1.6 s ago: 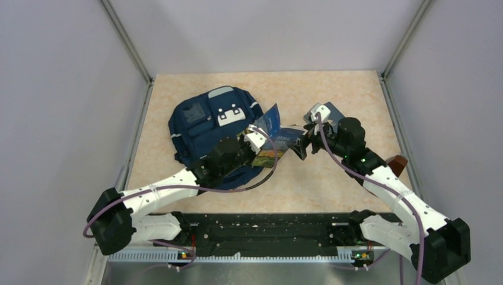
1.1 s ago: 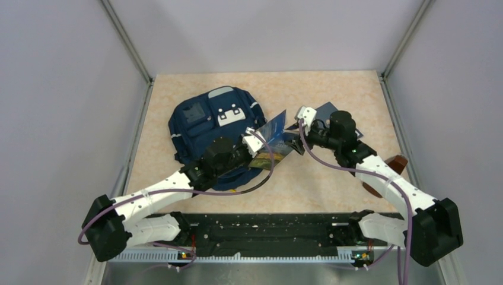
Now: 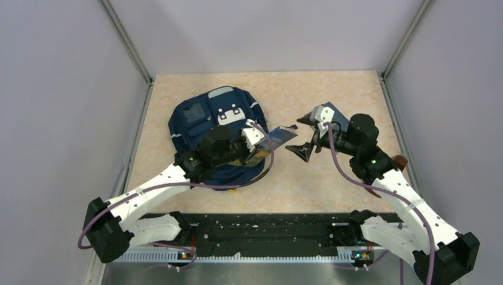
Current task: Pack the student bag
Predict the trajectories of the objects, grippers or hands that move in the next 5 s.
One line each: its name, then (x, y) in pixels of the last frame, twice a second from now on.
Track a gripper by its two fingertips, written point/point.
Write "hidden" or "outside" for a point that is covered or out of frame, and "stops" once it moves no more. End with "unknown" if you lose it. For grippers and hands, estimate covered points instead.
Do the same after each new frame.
book with colourful landscape cover: (266, 146) (280, 138) (293, 129) (304, 123) (307, 124) (305, 128) (302, 130) (300, 132) (298, 141) (280, 147) (259, 150)
robot's left gripper: (262, 147)/(263, 148) (259, 159)/(260, 160) (252, 145)/(259, 158) (248, 144)/(257, 155) (249, 159)/(255, 165) (248, 158)/(253, 162) (246, 156)/(250, 159) (248, 158)/(248, 158) (240, 133)/(240, 133) (235, 123)/(235, 123) (236, 126)/(236, 126)
robot's right gripper: (285, 145)/(296, 121) (276, 155)/(280, 128) (274, 143)/(274, 142) (314, 116)/(315, 116) (317, 119)/(318, 118) (315, 122)/(315, 122) (312, 124)/(313, 123) (310, 125)/(311, 125) (309, 134)/(310, 134) (291, 151)/(292, 151) (273, 143)/(273, 144)

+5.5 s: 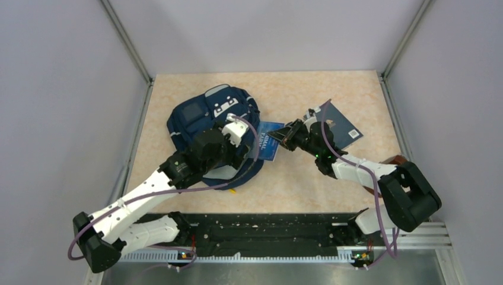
book with colourful landscape cover: (255, 139) (255, 139) (255, 139) (252, 135) (249, 131) (243, 130) (237, 128) stops
robot's left gripper: (228, 138)/(246, 152) (220, 151)/(238, 164) (209, 156)/(224, 167) (213, 156)/(213, 156) (216, 136)/(216, 136) stops
robot's right gripper: (268, 133)/(268, 134) (267, 132)/(267, 132) (267, 132)/(267, 132) (270, 129)/(270, 130) (263, 126)/(263, 126) (247, 122)/(248, 122) (232, 116)/(236, 118) (252, 128)/(269, 130) (302, 133)/(324, 133) (319, 111)/(340, 113) (325, 109)/(341, 115)

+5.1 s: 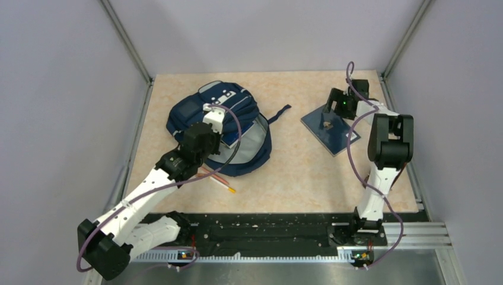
dark blue book with gold emblem: (331, 129) (315, 147) (299, 165) (295, 166) (290, 167) (286, 165) (284, 165) (282, 166) (281, 164) (287, 161) (306, 173)
robot's left gripper: (217, 136)/(217, 136) (203, 131)/(207, 132) (227, 129)/(248, 136) (261, 166)/(278, 165) (268, 170)/(283, 166) (269, 167)/(275, 165) (268, 166)/(272, 165) (267, 166)/(270, 166) (266, 164)/(269, 164) (274, 168)/(280, 169) (267, 169)/(276, 172)
robot's right gripper: (322, 112)/(337, 117) (298, 145)/(314, 148) (303, 147)/(322, 150) (296, 168)/(313, 170) (292, 171)/(307, 173) (292, 167)/(304, 170) (294, 168)/(302, 171) (295, 169)/(299, 172) (295, 166)/(298, 167) (285, 156)/(285, 156) (283, 159)/(283, 159)

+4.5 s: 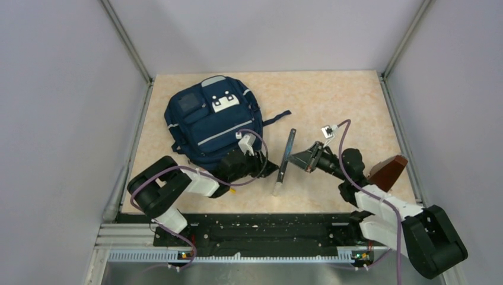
dark blue book with gold emblem: (285, 161) (304, 172) (324, 184) (323, 184) (303, 186) (269, 189) (267, 189) (268, 189) (269, 189) (266, 184) (263, 179)
robot's left gripper: (272, 166)/(278, 167) (268, 169)/(277, 172) (269, 174)/(280, 177) (277, 178)/(287, 179) (274, 176)/(285, 178) (246, 174)/(260, 173) (237, 189)/(252, 185) (246, 195)/(258, 192) (251, 200)/(259, 200) (247, 198)/(256, 197) (245, 197)/(253, 197)
robot's right gripper: (286, 157)/(286, 157) (282, 160)/(282, 160) (308, 155)/(327, 160) (332, 170)/(351, 183) (307, 173)/(321, 179) (271, 176)/(286, 180) (280, 193)/(295, 195) (280, 208)/(291, 212) (279, 213)/(290, 217) (282, 204)/(286, 205) (278, 197)/(283, 196)

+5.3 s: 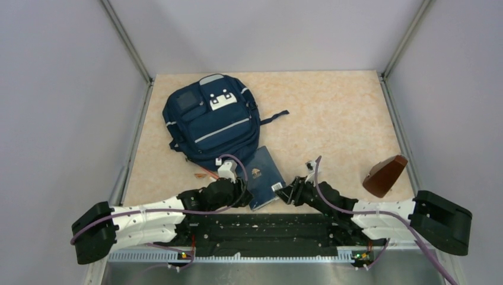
dark blue book with gold emblem: (262, 178) (264, 175) (274, 166) (295, 154) (299, 152) (299, 154) (302, 156) stops
robot's left gripper: (245, 196)/(253, 196) (246, 197)/(254, 198) (245, 176)/(261, 180) (225, 146)/(243, 152) (214, 147)/(229, 153) (210, 152)/(223, 157) (211, 151)/(217, 154) (214, 156)/(218, 158) (220, 137)/(220, 137) (237, 131)/(237, 131) (250, 144)/(250, 144)
robot's right gripper: (275, 191)/(281, 190) (269, 186)/(275, 186) (276, 178)/(278, 178) (305, 156)/(309, 156) (306, 158)/(309, 158) (307, 159)/(310, 159) (309, 161)/(313, 161) (309, 161)/(313, 161) (315, 163)/(318, 163) (311, 159)/(314, 159) (310, 162)/(313, 162)

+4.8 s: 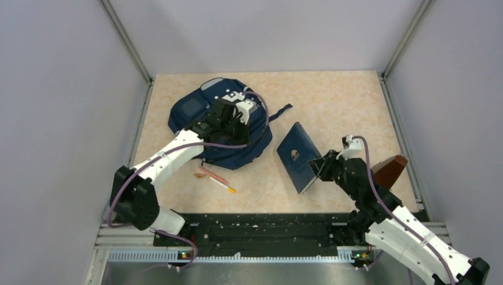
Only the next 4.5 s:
dark blue book with gold emblem: (299, 157) (300, 160) (300, 162) (300, 162) (300, 162) (293, 153) (274, 154) (268, 153) (264, 148) (249, 139)
robot's left gripper: (249, 143)/(249, 143) (251, 144)/(251, 144) (251, 146)/(254, 148) (253, 149)/(257, 151) (251, 142)/(251, 142) (246, 131)/(246, 131) (244, 126)/(244, 126) stops
robot's right gripper: (310, 160)/(313, 161) (310, 164)/(313, 164) (310, 164)/(313, 165) (310, 165)/(313, 165) (310, 165)/(313, 166) (308, 158)/(311, 159) (285, 153)/(287, 154) (288, 156)/(289, 159) (279, 152)/(279, 154) (263, 138)/(264, 140)

